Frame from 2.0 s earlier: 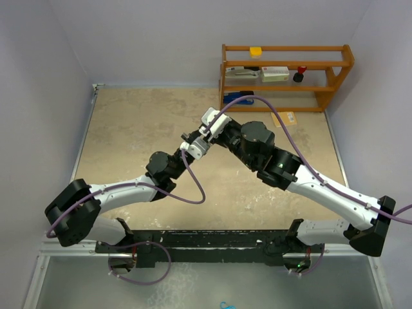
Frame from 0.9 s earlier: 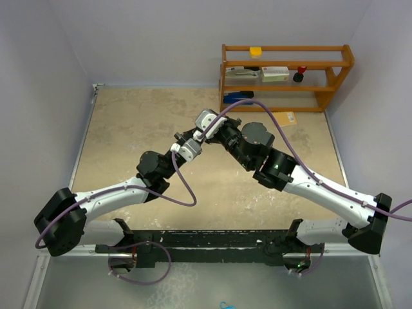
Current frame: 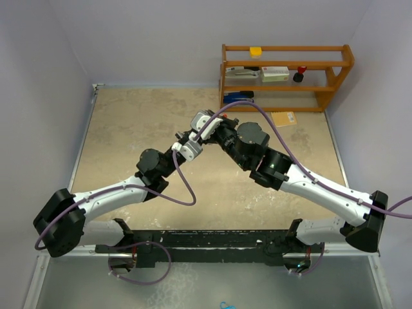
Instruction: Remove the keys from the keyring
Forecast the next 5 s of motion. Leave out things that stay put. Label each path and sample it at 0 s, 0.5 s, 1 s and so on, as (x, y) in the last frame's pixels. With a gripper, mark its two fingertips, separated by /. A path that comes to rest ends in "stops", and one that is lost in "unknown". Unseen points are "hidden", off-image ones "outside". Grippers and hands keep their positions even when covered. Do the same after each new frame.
metal keyring holder with red handle: (219, 126) (217, 129) hidden (225, 126) (228, 126) hidden hidden hidden (210, 154) (207, 154) (204, 153)
robot's left gripper: (216, 124)/(217, 125) (217, 126)/(217, 127) (218, 124)/(219, 125) (221, 121)/(221, 122) (224, 118)/(225, 119) (230, 122)/(231, 123) (227, 133)/(227, 134) (226, 143)/(226, 144) (221, 148)/(221, 149) (213, 151)/(213, 153) (211, 152)/(211, 153)
robot's right gripper: (208, 110)/(208, 109) (208, 111)/(208, 110) (214, 111)/(214, 110) (217, 115)/(217, 114) (221, 115)/(221, 114) (222, 114)/(223, 113) (218, 117)/(218, 116) (217, 123)/(218, 122) (213, 128)/(214, 127) (208, 129)/(208, 129) (206, 129)/(206, 129)

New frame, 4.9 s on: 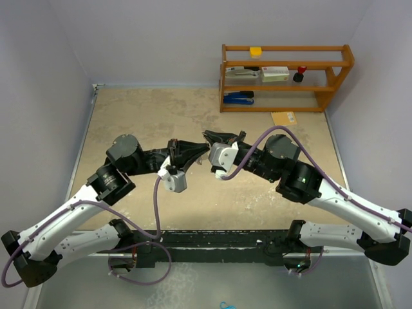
metal keyring holder with red handle: (204, 154) (202, 152) (199, 150) (211, 137) (224, 128) (228, 125) (224, 130) (215, 133) (217, 139) (215, 148) (216, 152)
robot's left gripper: (211, 152)/(211, 153) (208, 152)/(208, 153) (205, 153)/(205, 154) (189, 172)/(189, 173) (200, 140)/(203, 146) (190, 100)/(194, 103) (182, 79)/(187, 83) (203, 71)/(203, 72) (205, 84)/(205, 87) (210, 114)/(209, 117) (216, 128)/(216, 131)
robot's right gripper: (206, 129)/(206, 129) (203, 129)/(203, 128) (201, 129)/(201, 129) (218, 109)/(218, 109) (224, 105)/(224, 105) (226, 105)/(227, 104) (225, 106)/(225, 105) (226, 106)/(226, 106) (217, 116)/(217, 115) (209, 128)/(209, 127) (212, 131)/(212, 130)

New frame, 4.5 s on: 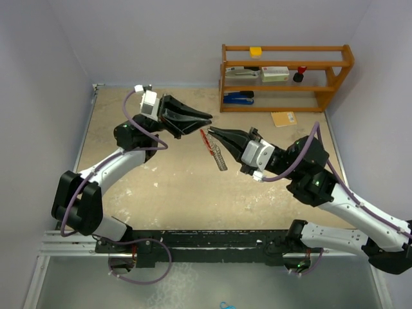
metal keyring holder with red handle: (214, 149) (216, 152) (217, 155) (220, 156) (224, 163) (225, 164) (227, 168) (228, 169) (224, 166) (226, 164) (222, 163)
robot's left gripper: (211, 116)/(211, 120) (215, 128)/(215, 131) (212, 125)/(212, 128) (215, 129)/(214, 135) (220, 134)/(218, 141) (227, 134)/(225, 141) (229, 138)/(227, 146) (231, 142)/(228, 149) (231, 139)/(229, 146) (235, 136)/(233, 142) (235, 135)/(235, 136)
robot's right gripper: (209, 129)/(209, 128) (212, 131)/(212, 130) (217, 133)/(217, 132) (223, 135)/(223, 134) (227, 136)/(227, 135) (226, 137)/(227, 136) (226, 137)/(226, 136) (226, 138)/(226, 137) (225, 137)/(225, 136) (224, 133)/(224, 132) (224, 128)/(225, 127)

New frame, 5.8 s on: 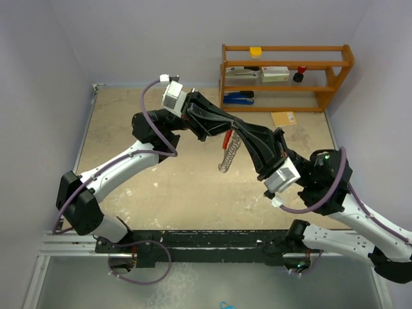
metal keyring holder with red handle: (230, 147) (225, 136) (223, 133) (219, 138) (213, 149) (209, 158) (213, 156) (217, 153) (214, 156) (216, 159) (219, 158)
robot's left gripper: (244, 122)/(244, 123) (237, 110)/(237, 111) (230, 103)/(229, 103) (221, 90)/(221, 91) (211, 82)/(212, 83) (215, 100)/(215, 103) (217, 109)/(217, 113) (220, 120)/(219, 124) (223, 127)/(221, 133) (218, 130)/(217, 136) (221, 131)/(220, 138)
robot's right gripper: (227, 123)/(228, 123) (218, 117)/(219, 117) (215, 116)/(215, 115) (212, 126)/(213, 125) (210, 138)/(210, 137) (211, 137)/(211, 136) (213, 138)/(214, 137) (214, 138)/(214, 137) (213, 138)/(214, 137) (217, 137)/(217, 136) (218, 137)/(219, 136)

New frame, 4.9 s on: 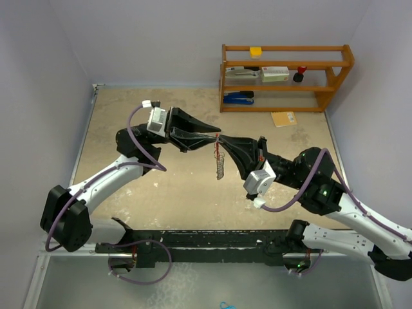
metal keyring holder with red handle: (219, 156) (217, 163) (221, 167) (222, 165) (220, 159) (220, 159) (220, 160) (220, 161) (217, 158) (216, 155) (220, 151)
robot's left gripper: (220, 130)/(219, 137) (221, 134)/(219, 142) (223, 138)/(221, 145) (227, 135)/(225, 139) (227, 136)/(225, 140) (228, 134)/(225, 142) (230, 134)/(228, 139) (232, 130)/(229, 136) (232, 128)/(229, 132) (233, 124)/(229, 129) (233, 125)/(231, 127)
robot's right gripper: (218, 137)/(219, 136) (218, 137)/(218, 137) (217, 138)/(218, 137) (217, 138)/(217, 138) (217, 138)/(217, 137) (218, 136)/(218, 135) (219, 132)/(219, 131) (219, 129)/(219, 128) (218, 125)/(218, 124) (218, 120)/(218, 119) (221, 119)/(222, 119)

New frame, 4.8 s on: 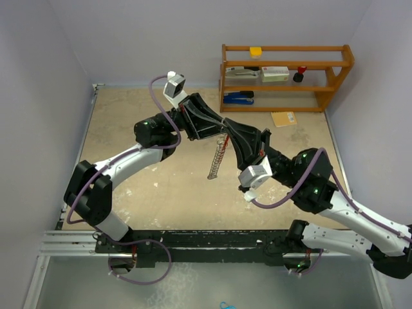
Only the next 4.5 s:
metal keyring holder with red handle: (220, 154) (220, 145) (216, 141) (205, 145) (209, 144) (213, 142) (208, 145) (208, 150) (212, 150) (216, 148)
robot's left gripper: (232, 126)/(230, 128) (234, 122)/(234, 122) (233, 112)/(233, 112) (213, 89)/(213, 89) (206, 92)/(207, 93) (205, 101)/(205, 103) (212, 108)/(212, 109) (220, 122)/(219, 124) stops
robot's right gripper: (220, 120)/(221, 120) (222, 115)/(223, 115) (217, 114)/(217, 113) (209, 125)/(209, 124) (209, 127)/(209, 127) (210, 127)/(210, 126) (211, 127)/(211, 126) (210, 128)/(211, 127) (218, 127)/(218, 126) (219, 127)/(219, 126)

